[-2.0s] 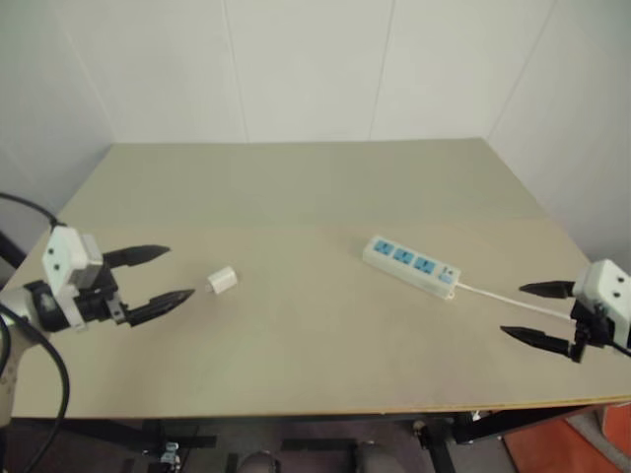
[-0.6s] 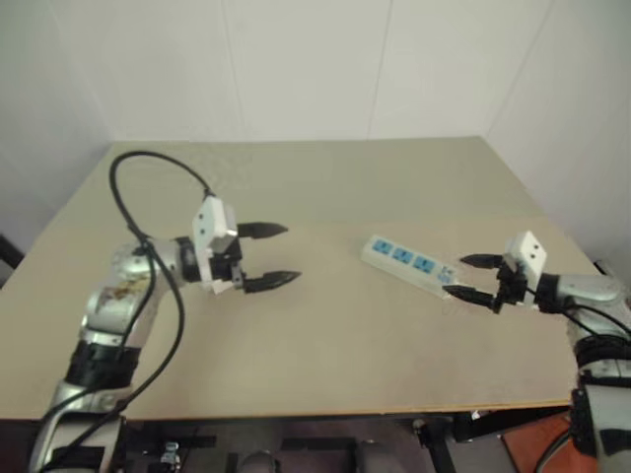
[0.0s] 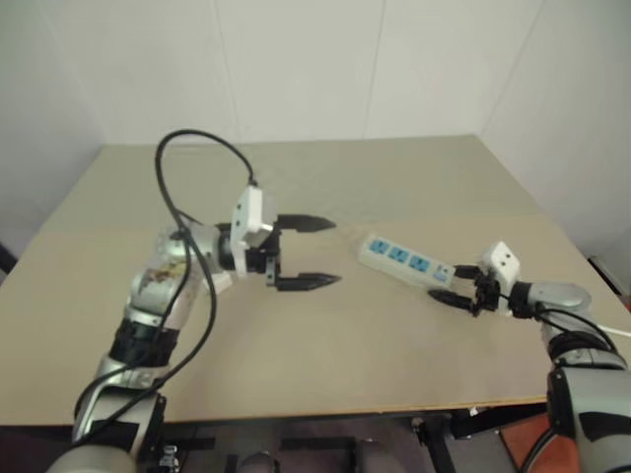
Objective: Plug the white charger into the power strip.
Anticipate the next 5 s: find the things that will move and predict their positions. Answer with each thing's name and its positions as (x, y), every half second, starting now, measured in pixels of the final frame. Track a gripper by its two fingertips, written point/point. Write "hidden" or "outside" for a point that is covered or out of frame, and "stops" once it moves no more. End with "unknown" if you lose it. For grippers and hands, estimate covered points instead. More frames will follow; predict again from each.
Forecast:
white power strip with blue sockets: (406, 264) (383, 268) (355, 294) (351, 299) (351, 301) (347, 302) (337, 304) (326, 306) (315, 311) stops
left gripper: (337, 225)/(342, 278) (326, 243)/(333, 294) (290, 259)/(303, 302) (290, 258)/(304, 300) (290, 257)/(305, 298) (279, 248)/(294, 287) (251, 226)/(269, 260) (224, 205)/(244, 234) (217, 239)/(238, 261) (216, 252)/(237, 273) (211, 268)/(231, 291)
right gripper: (445, 269)/(427, 292) (423, 273)/(408, 297) (397, 290)/(385, 322) (387, 287)/(380, 321) (382, 287)/(373, 320) (377, 288)/(368, 320) (369, 290)/(360, 323) (361, 292)/(352, 326) (350, 297)/(341, 332) stops

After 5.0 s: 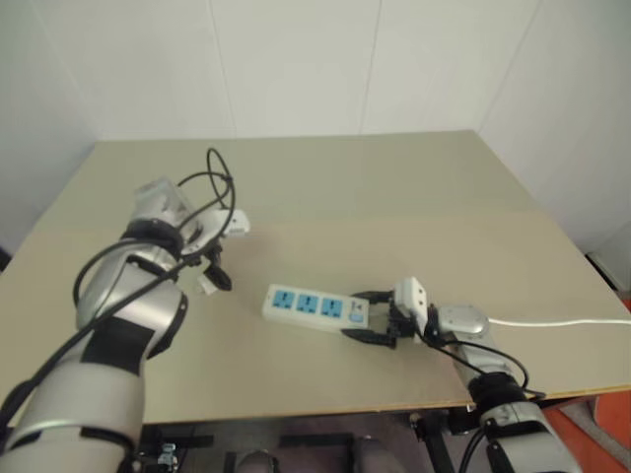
white charger: (212, 281) (213, 282) (220, 278) (293, 230) (305, 267) (301, 305) (301, 307) (311, 316) (314, 319) stops
white power strip with blue sockets: (315, 309) (315, 309) (317, 307) (323, 315) (302, 332) stops
left gripper: (211, 268)/(231, 291) (213, 271)/(230, 291) (222, 272)/(235, 285) (302, 219)/(309, 229) (312, 251)/(319, 261) (310, 290)/(315, 307) (310, 293)/(314, 310) (318, 301)/(325, 319) (321, 305)/(327, 322) (324, 308)/(330, 327) (324, 310)/(330, 328)
right gripper: (349, 296)/(340, 331) (349, 295)/(340, 330) (351, 294)/(341, 328) (357, 303)/(348, 338) (334, 311)/(330, 350) stops

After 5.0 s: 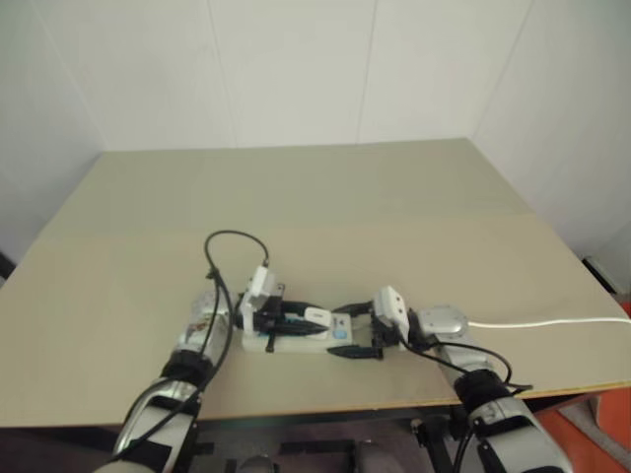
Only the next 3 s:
white charger: (317, 323) (311, 325) (305, 326) (303, 329) (303, 329) (308, 329) (313, 327)
left gripper: (324, 310)/(330, 328) (318, 312)/(324, 330) (313, 313)/(317, 332) (311, 314)/(316, 334) (303, 312)/(304, 336) (277, 312)/(274, 354) (233, 265)/(237, 305)

